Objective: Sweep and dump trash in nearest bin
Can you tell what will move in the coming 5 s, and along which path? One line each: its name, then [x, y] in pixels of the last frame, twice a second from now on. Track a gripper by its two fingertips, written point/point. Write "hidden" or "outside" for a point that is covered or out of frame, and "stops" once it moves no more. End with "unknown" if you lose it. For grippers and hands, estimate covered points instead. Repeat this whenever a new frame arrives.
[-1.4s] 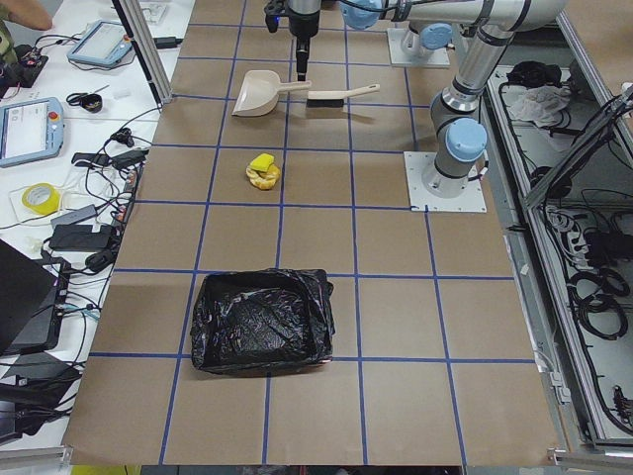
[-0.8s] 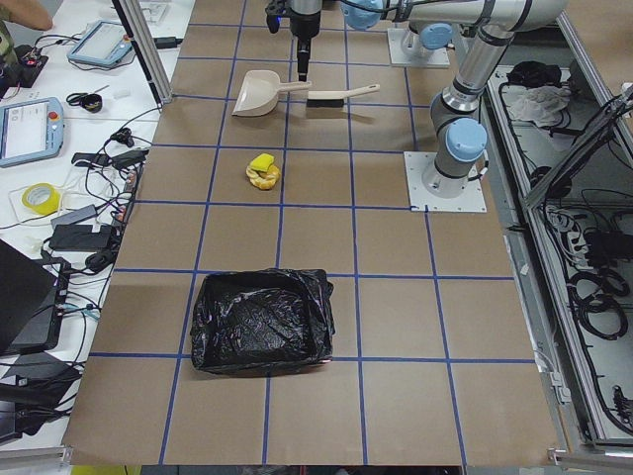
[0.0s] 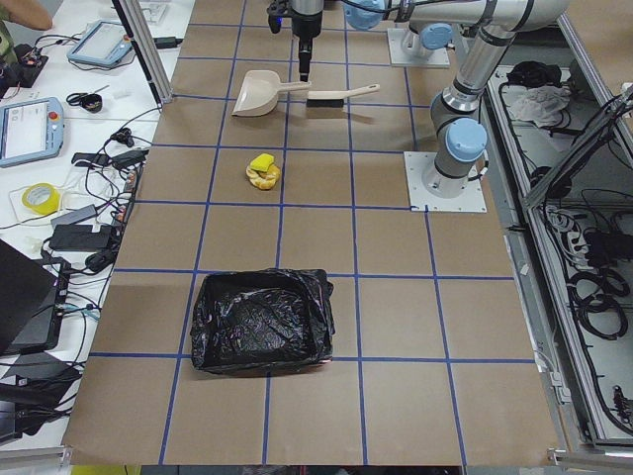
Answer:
robot's left gripper: [304, 82]/[305, 62] [304, 83]/[305, 63] [303, 84]/[305, 64] [300, 87]/[301, 66] [279, 92]/[283, 72] [252, 86]/[261, 68] [247, 80]/[257, 64] [251, 81]/[261, 64] [269, 86]/[279, 70] [286, 93]/[296, 78] [295, 96]/[303, 82]
robot's right gripper: outside outside outside outside [315, 15]/[313, 4] [308, 47]/[308, 35] [318, 74]/[316, 61] [340, 92]/[335, 79] [353, 99]/[348, 85] [358, 101]/[353, 89] [358, 100]/[354, 91]

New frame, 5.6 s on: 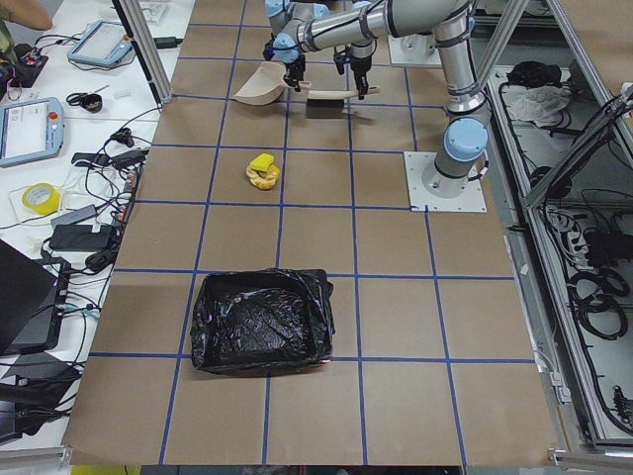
beige dustpan: [264, 85] [260, 81] [237, 86] [217, 115] [211, 144] [229, 170] [247, 197] [260, 215] stops
beige hand brush with black bristles: [336, 97] [337, 100] [332, 97] [317, 91] [305, 91] [297, 103] [288, 115] [282, 127] [283, 140] [285, 153] [284, 166]
robot's left gripper: [299, 93]/[302, 87] [292, 86]/[296, 81] [263, 83]/[269, 77] [239, 112]/[246, 106] [239, 167]/[249, 161] [246, 219]/[258, 215] [251, 242]/[263, 241] [258, 246]/[269, 245] [258, 246]/[269, 246] stops
robot's right gripper: [360, 101]/[358, 94] [360, 100]/[359, 96] [358, 98]/[356, 94] [347, 90]/[346, 85] [332, 80]/[331, 75] [314, 88]/[313, 83] [306, 113]/[306, 108] [308, 131]/[309, 126] [307, 145]/[308, 140] [304, 156]/[305, 151] [304, 170]/[305, 165]

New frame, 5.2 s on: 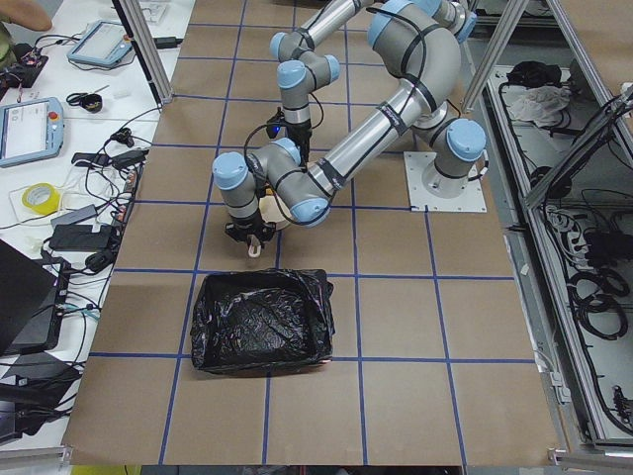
beige hand brush with black bristles: [284, 170] hidden hidden hidden hidden [295, 150] [307, 165] [319, 181] [331, 196] [319, 182] [304, 167]
robot's right gripper: [303, 174]/[305, 170] [303, 186]/[305, 183] [304, 196]/[305, 193] [311, 181]/[312, 177] [318, 156]/[319, 153] [317, 155]/[318, 151] [322, 178]/[323, 175] [343, 196]/[344, 193] [350, 203]/[351, 199] [362, 200]/[362, 197] [346, 178]/[347, 174]

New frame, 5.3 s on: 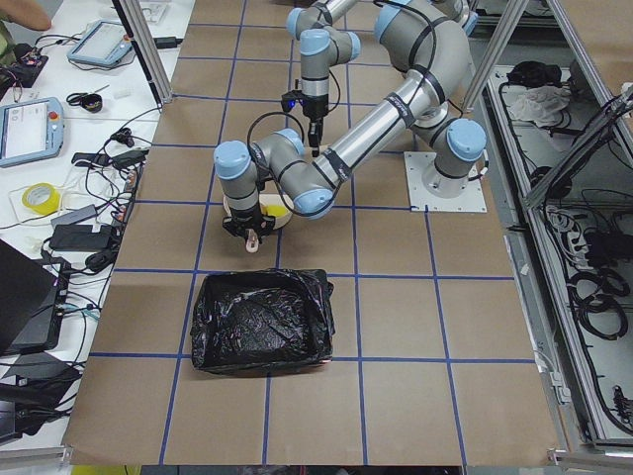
beige dustpan: [257, 213] [246, 221] [235, 229] [233, 263] [240, 317] [239, 324] [238, 331] [232, 316] [217, 257] [207, 206] [198, 155]
beige hand brush with black bristles: [295, 157] [288, 121] [281, 86] [293, 70] [321, 76] [329, 81] [337, 87] [342, 91] stops
yellow sponge: [276, 210] hidden hidden hidden [267, 294] hidden hidden hidden [282, 301] stops
curved croissant: hidden hidden hidden [216, 255] [218, 310] [226, 312] [234, 315] [242, 316] [250, 314] stops
orange-yellow bread roll: [258, 210] [251, 215] [244, 221] [242, 248] [247, 292] [249, 293] [252, 295] stops
robot's left gripper: [249, 242]/[261, 242] [252, 240]/[264, 239] [257, 249]/[269, 245] [270, 294]/[283, 287] [283, 353]/[296, 343] [273, 379]/[286, 370] [265, 363]/[281, 358] [255, 351]/[273, 349] [227, 267]/[244, 267] [225, 201]/[240, 198] [232, 159]/[243, 155]
robot's right gripper: [315, 158]/[316, 155] [285, 117]/[287, 113] [291, 81]/[292, 77] [319, 61]/[319, 56] [345, 78]/[345, 74] [359, 87]/[358, 82] [363, 90]/[363, 85] [365, 92]/[365, 87] [365, 94]/[364, 89] [365, 97]/[362, 81] [364, 97]/[361, 80]

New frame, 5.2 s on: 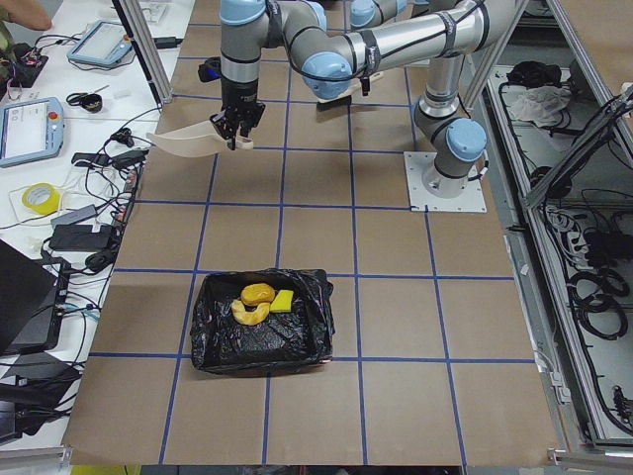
beige dustpan: [195, 140] [197, 120] [207, 107] [225, 100] [242, 95] [255, 93] [259, 92] stops
robot's left gripper: [233, 149]/[243, 144] [236, 127]/[244, 122] [244, 111]/[250, 105] [263, 100]/[266, 94] [281, 89]/[283, 84] [291, 89]/[292, 83] [293, 90]/[295, 84] [293, 91]/[295, 85] [295, 90]/[297, 84] [286, 87]/[289, 72] [265, 93]/[269, 74]
robot's right gripper: [364, 97]/[361, 80] [355, 88]/[352, 72] [339, 63]/[334, 47] [321, 25]/[317, 8] outside outside stops

